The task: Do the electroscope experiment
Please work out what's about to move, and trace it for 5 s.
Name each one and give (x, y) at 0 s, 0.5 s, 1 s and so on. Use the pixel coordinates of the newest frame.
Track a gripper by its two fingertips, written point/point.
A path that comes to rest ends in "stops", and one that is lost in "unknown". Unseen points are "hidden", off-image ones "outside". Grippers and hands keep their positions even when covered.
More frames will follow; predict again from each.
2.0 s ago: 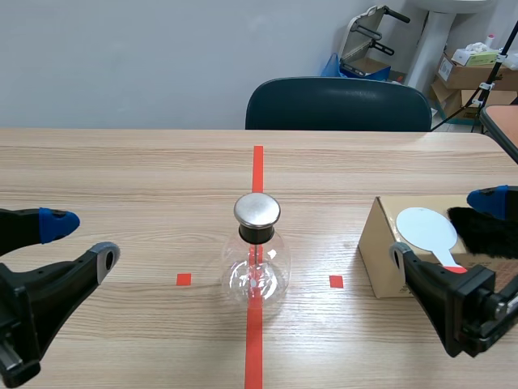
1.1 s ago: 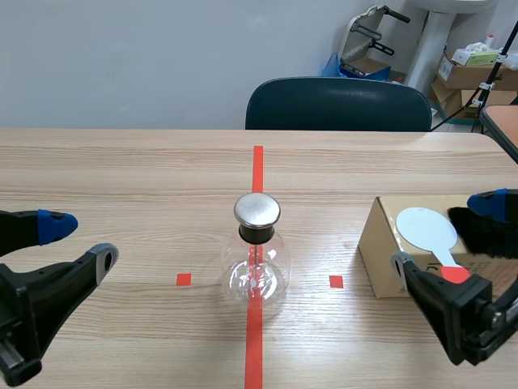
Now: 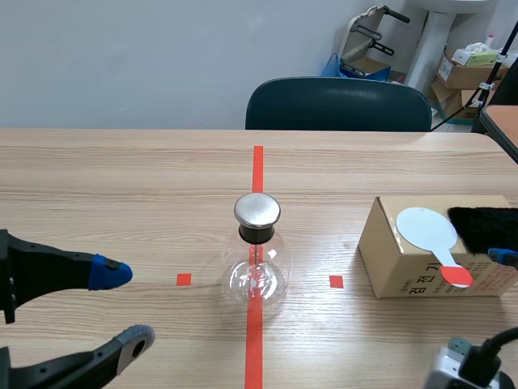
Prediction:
robot's left gripper: (134, 284)/(151, 332) (171, 314)/outside (177, 331)/outside stops
robot's right gripper: (454, 344)/(492, 265) (441, 322)/(473, 252) (421, 315)/(445, 247) (434, 307)/(455, 252) (432, 299)/(446, 263) (441, 283)/(444, 276) (443, 275)/(443, 273) stops

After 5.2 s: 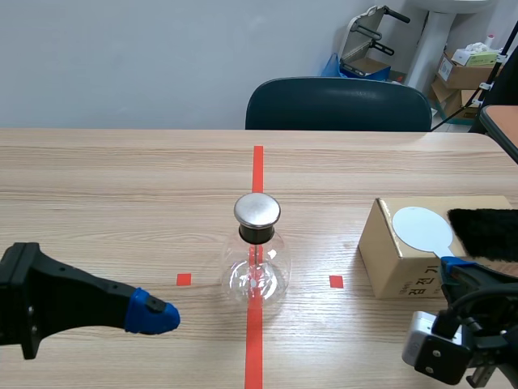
white round paddle with red-taped handle: (431, 241) (431, 241) (431, 241) (436, 232) (436, 196) (408, 178) (385, 176) (375, 182) (369, 185) stops
robot's left gripper: (177, 331)/outside (177, 331)/outside (177, 330)/outside (172, 297)/(185, 347) (175, 282)/(189, 308) (175, 268)/(176, 268) (174, 288)/(174, 288) (189, 293)/(189, 293) (208, 293)/(208, 293) (217, 291)/(217, 291) (215, 289)/(215, 289)
robot's right gripper: (444, 274)/(445, 273) (445, 274)/(445, 273) (445, 274)/(445, 273) (451, 266)/(452, 265) (465, 223)/(465, 222) (420, 203)/(420, 202) (386, 204)/(387, 203) (372, 213)/(372, 212) stops

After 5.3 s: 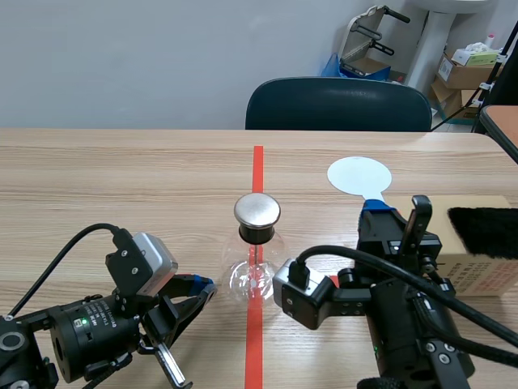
white round paddle with red-taped handle: (365, 186) (365, 186) (365, 186) (365, 186) (365, 186) (365, 186) (365, 186) (362, 184) (337, 188) (299, 198) (261, 208)
robot's left gripper: (215, 289)/(215, 289) (215, 289)/(215, 289) (215, 289)/(215, 289) (213, 286)/(213, 286) (211, 284)/(211, 284) (211, 284)/(211, 284) (211, 284)/(211, 284) (211, 284)/(211, 284) (207, 288)/(207, 288) (203, 291)/(203, 291) (203, 291)/(203, 291)
robot's right gripper: (369, 214)/(369, 213) (369, 214)/(369, 213) (369, 214)/(369, 213) (369, 214)/(369, 213) (369, 214)/(369, 213) (369, 214)/(369, 213) (369, 214)/(369, 213) (370, 210)/(370, 209) (342, 214)/(343, 213) (291, 231)/(291, 230) (278, 237)/(278, 236)

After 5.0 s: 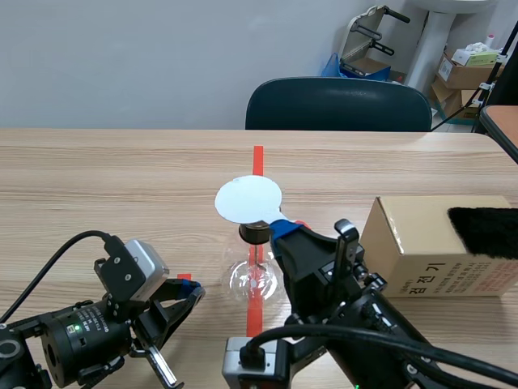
white round paddle with red-taped handle: (261, 208) (266, 206) (305, 194) (370, 180) (401, 178) (377, 178) (293, 194) (262, 207) (262, 207) (291, 200) (362, 182)
robot's right gripper: (278, 237)/(278, 236) (278, 237)/(278, 236) (313, 222)/(313, 221) (387, 208)/(387, 207) (408, 208)/(408, 207) (379, 208)/(379, 207) (305, 224)/(305, 223) (279, 237)/(279, 236) (279, 237)/(279, 236) (294, 229)/(294, 228) (367, 209)/(367, 208)

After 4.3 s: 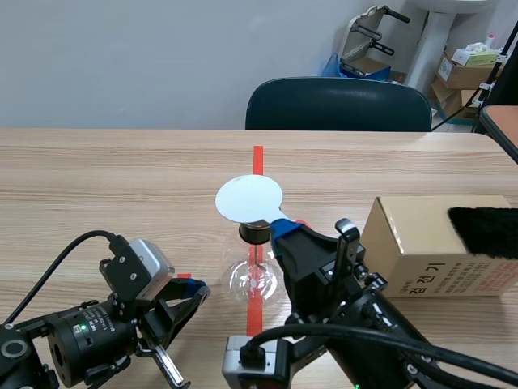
white round paddle with red-taped handle: (262, 207) (334, 189) (390, 179) (423, 179) (422, 179) (421, 179) (416, 178) (414, 176) (470, 162) (498, 187) (512, 211)
robot's left gripper: (208, 291)/(208, 291) (208, 291)/(208, 291) (208, 291)/(208, 291) (208, 291)/(208, 291) (208, 291)/(208, 291) (208, 291)/(208, 291) (208, 291)/(208, 291) (208, 291)/(208, 291) (208, 290)/(208, 290) (188, 281)/(197, 292) (138, 285)/(154, 311)
robot's right gripper: (279, 237)/(279, 235) (337, 214)/(337, 213) (402, 208)/(402, 207) (422, 209)/(422, 208) (422, 209)/(422, 208) (422, 209)/(422, 208) (416, 209)/(416, 207) (414, 207)/(415, 206) (474, 193)/(474, 192) outside outside

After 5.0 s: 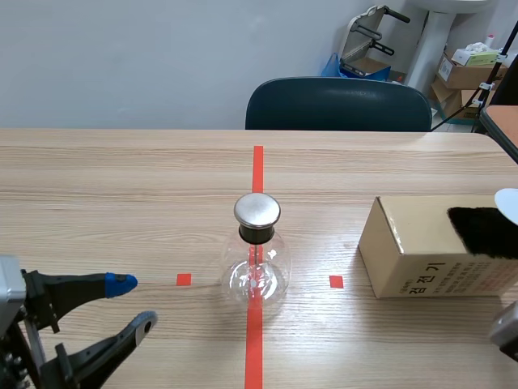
white round paddle with red-taped handle: (512, 211) (510, 233) (512, 235) (504, 240) (481, 244) (490, 239) (508, 236) (484, 242) (491, 242) (508, 243) (510, 244)
robot's left gripper: (138, 285)/(154, 311) (149, 330)/(163, 384) (158, 328)/(173, 384) (159, 330)/(174, 385) (159, 330)/(174, 385) (159, 329)/(174, 384) (156, 320)/(172, 374) (160, 313)/(178, 365) stops
robot's right gripper: outside outside (509, 277)/(509, 276) outside outside (500, 275)/(500, 274) (502, 273)/(502, 272) outside outside (500, 282)/(500, 281) outside

